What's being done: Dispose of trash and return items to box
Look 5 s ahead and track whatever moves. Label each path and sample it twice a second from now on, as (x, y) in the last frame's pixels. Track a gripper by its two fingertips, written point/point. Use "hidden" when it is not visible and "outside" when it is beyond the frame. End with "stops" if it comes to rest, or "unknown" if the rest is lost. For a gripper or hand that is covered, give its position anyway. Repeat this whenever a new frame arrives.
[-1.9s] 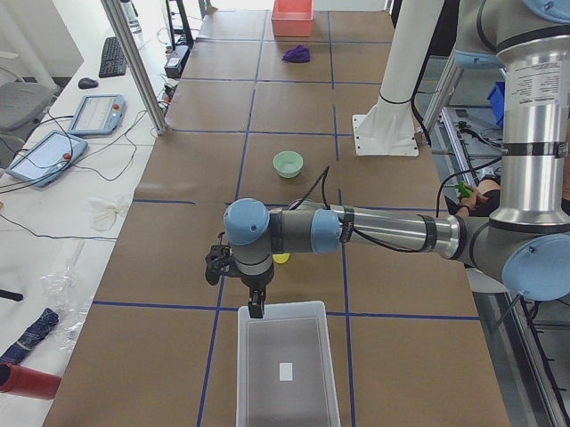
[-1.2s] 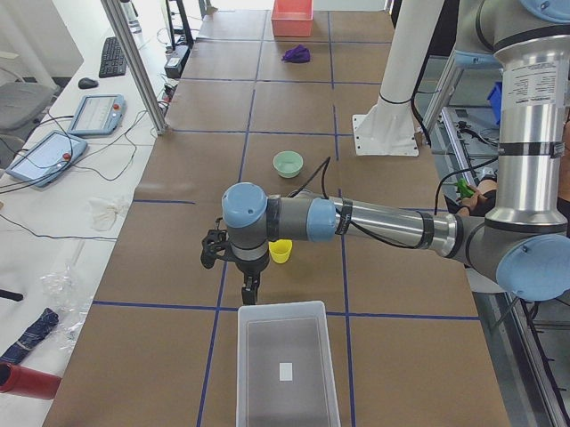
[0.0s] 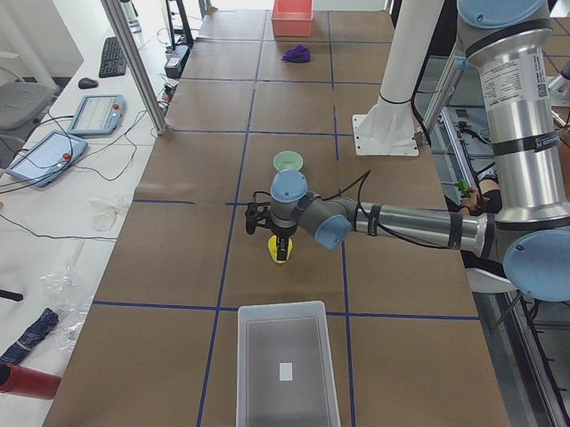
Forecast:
yellow cup: (280, 248) (280, 248) (280, 248) (280, 248) (281, 248) (281, 240) (276, 224) (260, 217) (236, 218) (229, 234) (235, 261)
robot's left gripper: (280, 257)/(281, 231) (284, 266)/(285, 240) (281, 269)/(281, 244) (281, 269)/(282, 246) (283, 268)/(284, 251) (283, 253)/(283, 252) (279, 233)/(279, 232) (261, 227)/(261, 226) (230, 224)/(230, 223) (219, 239)/(219, 238) (223, 265)/(223, 264)
robot's right gripper: outside outside outside outside outside outside (287, 4)/outside (286, 13)/(287, 8) (291, 30)/(292, 24) (297, 44)/(297, 36) (302, 52)/(300, 44)

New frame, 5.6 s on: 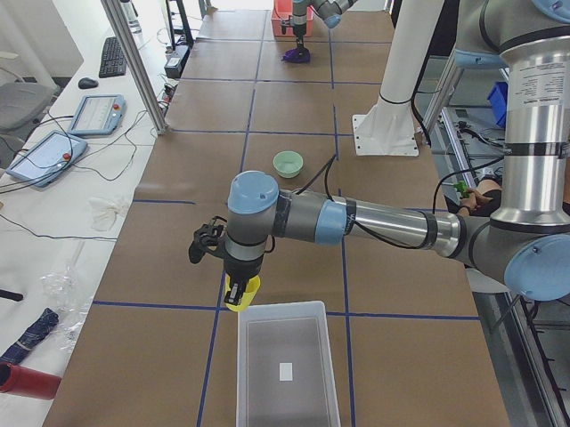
yellow cup: (241, 292) (253, 310) (260, 322) hidden hidden hidden hidden (283, 339) stops
purple cloth: (297, 54) (292, 46) (289, 40) hidden hidden hidden hidden hidden hidden hidden (293, 18)
robot's left gripper: (236, 302)/(237, 301) (248, 321)/(248, 320) (258, 340)/(258, 339) (272, 342)/(272, 341) (281, 343)/(282, 342) (278, 351)/(283, 334) (255, 317)/(268, 288) (248, 268)/(256, 240) (263, 218)/(264, 192) (268, 200)/(268, 176) (283, 182)/(280, 161)
robot's right gripper: (301, 59)/(300, 52) (297, 53)/(297, 52) (290, 30)/(290, 30) (283, 4)/(283, 4) outside outside outside outside outside outside (292, 3)/outside

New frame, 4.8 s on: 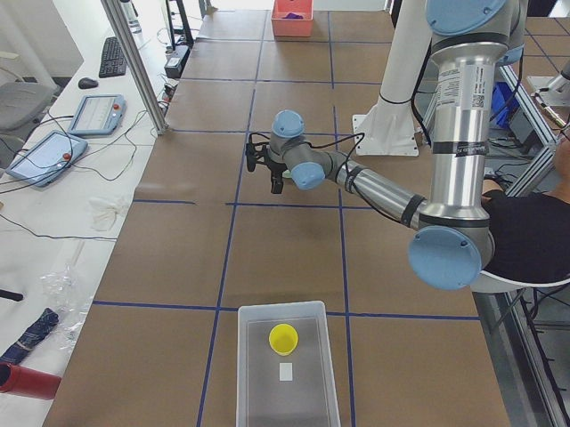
light green bowl: (288, 164) (288, 164) (288, 164) (287, 164) (286, 165) (276, 158) (263, 160) (248, 185) (237, 220) (233, 270) (242, 313)
robot's left gripper: (274, 192)/(272, 169) (289, 174)/(284, 154) (291, 174)/(286, 157) (292, 181)/(287, 165) (290, 178)/(289, 175) (287, 167)/(287, 166) (266, 169)/(266, 168) (246, 194)/(246, 193) (228, 229)/(228, 229) (217, 280)/(217, 279) (241, 343)/(241, 342)
robot's right gripper: (293, 2)/outside (289, 2)/outside (284, 4)/outside (283, 8)/(286, 2) (284, 8)/(287, 2) (284, 9)/(286, 3) (283, 10)/(286, 4) (283, 15)/(284, 9) (283, 7)/(285, 3) (287, 4)/outside (287, 3)/outside

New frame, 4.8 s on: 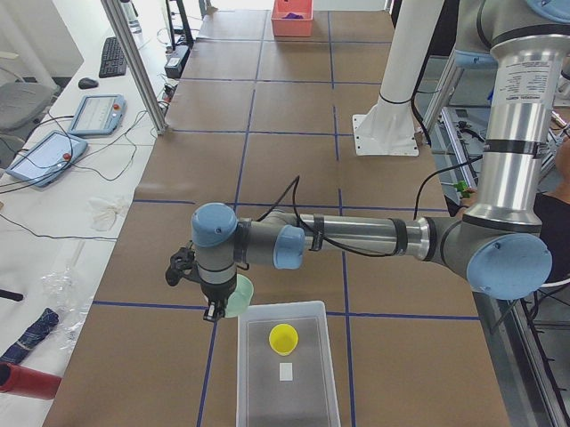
light green bowl: (232, 295) (252, 332) (273, 369) (288, 396) stops
robot's left gripper: (222, 313)/(222, 312) (262, 368)/(263, 367) (277, 408)/(278, 407) (282, 418)/(283, 415) (272, 425)/(281, 396) (234, 381)/(246, 343) (214, 316)/(223, 282) (224, 287)/(231, 256) (238, 298)/(244, 267) (251, 306)/(255, 274) (251, 306)/(254, 274)

